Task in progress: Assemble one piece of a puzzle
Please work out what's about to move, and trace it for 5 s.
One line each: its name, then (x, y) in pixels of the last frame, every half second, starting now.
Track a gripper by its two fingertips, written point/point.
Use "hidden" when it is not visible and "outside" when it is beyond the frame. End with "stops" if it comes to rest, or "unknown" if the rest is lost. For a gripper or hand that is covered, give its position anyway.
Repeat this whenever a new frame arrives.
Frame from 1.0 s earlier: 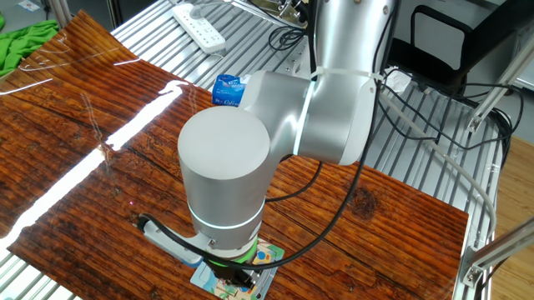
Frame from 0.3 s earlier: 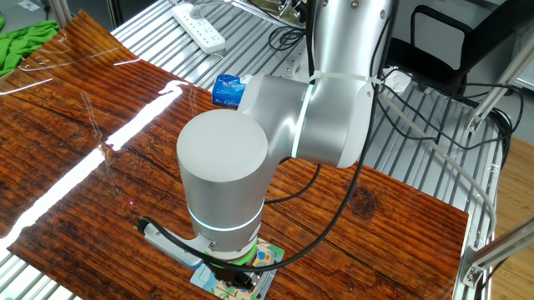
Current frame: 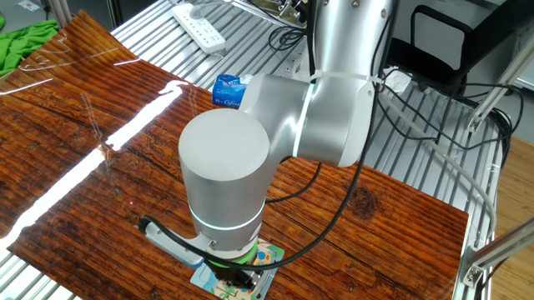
gripper: (234, 283)/(234, 283) (235, 282)/(235, 282) (235, 282)/(235, 282) (235, 281)/(235, 281) (235, 282)/(235, 282) (235, 277)/(235, 277) (230, 267)/(230, 267) (215, 251)/(215, 251) (202, 235)/(202, 235) (193, 226)/(193, 226) (189, 224)/(189, 224)

